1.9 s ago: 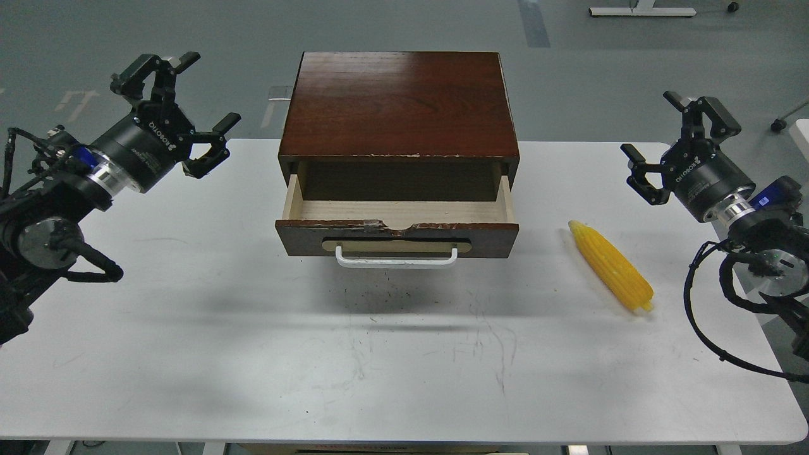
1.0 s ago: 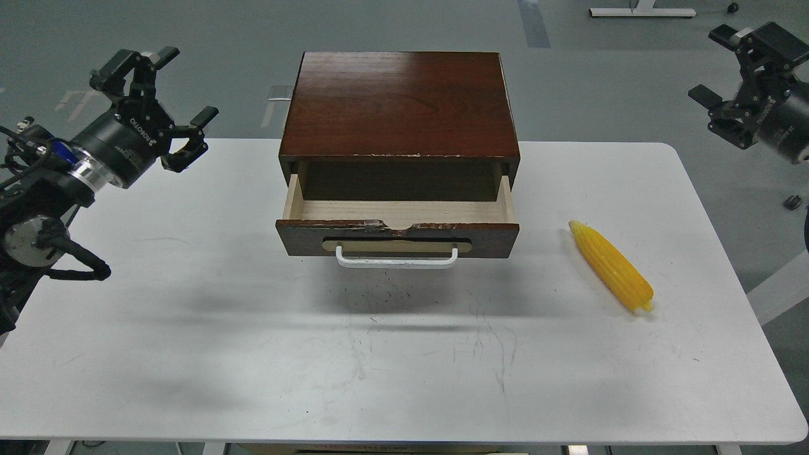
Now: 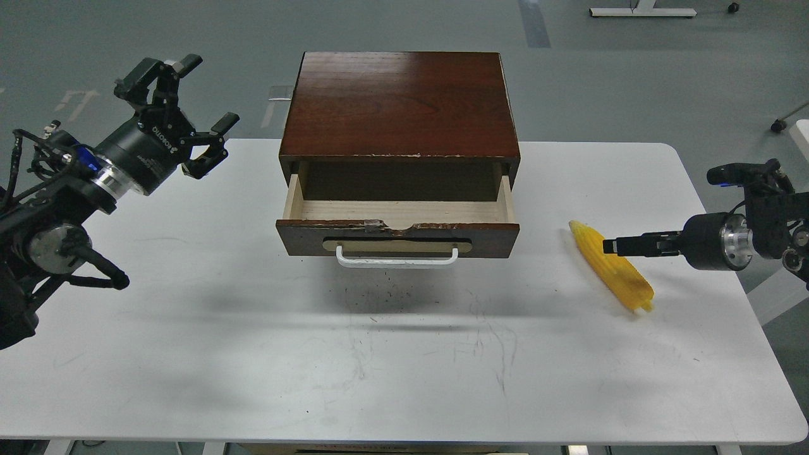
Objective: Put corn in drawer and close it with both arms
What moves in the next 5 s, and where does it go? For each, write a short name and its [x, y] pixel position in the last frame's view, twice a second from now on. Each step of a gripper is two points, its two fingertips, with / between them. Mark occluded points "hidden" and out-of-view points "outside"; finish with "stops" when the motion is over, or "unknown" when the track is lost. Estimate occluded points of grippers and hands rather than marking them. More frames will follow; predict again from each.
yellow corn cob: [612, 267] [612, 267] [612, 267] [604, 249] [585, 158] [523, 97] [442, 136] [407, 168] [399, 181] [400, 189] [401, 196]
robot's left gripper: [190, 53]/[228, 106] [192, 55]/[230, 108] [192, 55]/[230, 108] [190, 55]/[228, 108] [186, 49]/[224, 103] [185, 48]/[224, 102] [180, 46]/[220, 100] [168, 42]/[209, 97] [164, 42]/[204, 97] stops
robot's right gripper: [604, 247]/[643, 245] [598, 262]/[637, 260] [591, 273]/[625, 269] [593, 277]/[606, 275] [603, 167]/[617, 163] [518, 119]/[530, 110] [438, 164]/[445, 148] [414, 190]/[417, 169] [413, 209]/[418, 169] [395, 202]/[405, 146] [448, 61]/[484, 59]

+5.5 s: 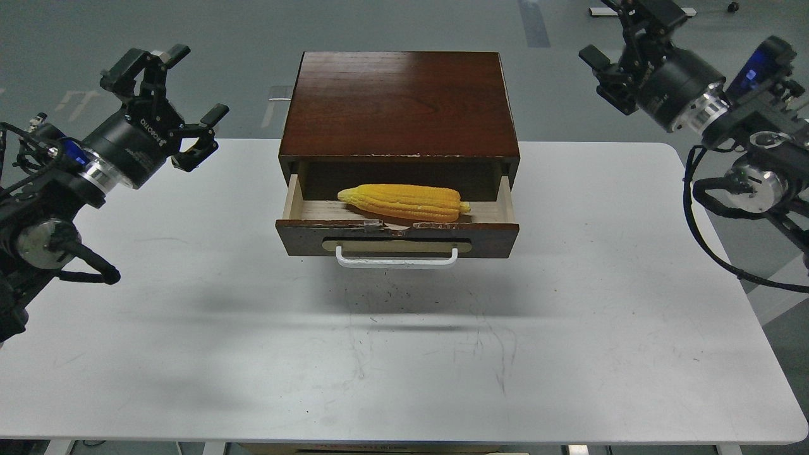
yellow corn cob: [403, 202] [403, 202] [403, 202] [403, 202] [403, 202] [403, 202] [403, 202] [403, 192] [403, 177] [403, 168] hidden
wooden drawer with white handle: [397, 217] [397, 217] [397, 217] [397, 217] [397, 217] [397, 217] [397, 217] [396, 208] [397, 194] [397, 186] [397, 181]
robot's left gripper: [178, 43]/[218, 98] [202, 40]/[232, 95] [390, 74]/[387, 85] [474, 227]/[474, 227] [423, 272]/[423, 272] [407, 267]/[407, 267] [399, 265]/[399, 265] [388, 256]/[388, 256] [379, 228]/[379, 228] [374, 216]/[374, 216] [362, 210]/[362, 210]
robot's right gripper: [616, 2]/[593, 60] [650, 91]/[612, 141] [644, 105]/[609, 154] [647, 106]/[612, 155] [648, 106]/[613, 156] [649, 111]/[614, 160] [649, 111]/[614, 160] [649, 113]/[615, 161] [649, 116]/[615, 164] [649, 120]/[615, 168] [649, 122]/[615, 171]

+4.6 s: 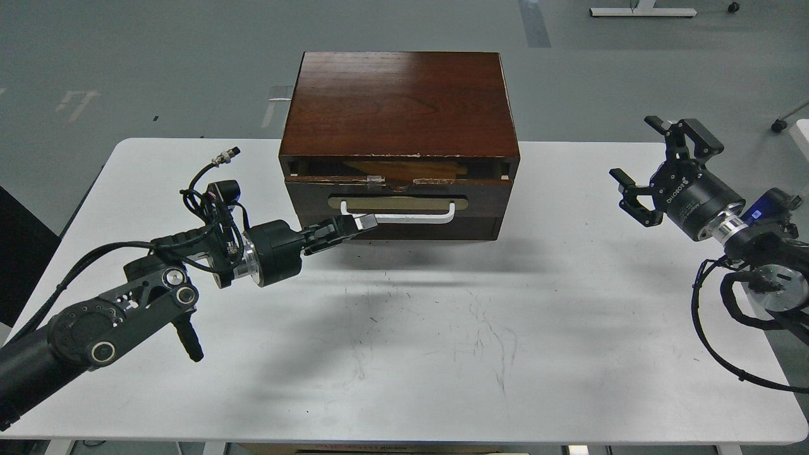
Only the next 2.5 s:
robot's left gripper: [375, 215]/[375, 215] [360, 209]/[360, 209] [351, 205]/[351, 205] [358, 216]/[358, 216] [304, 123]/[316, 167] [207, 125]/[237, 173]

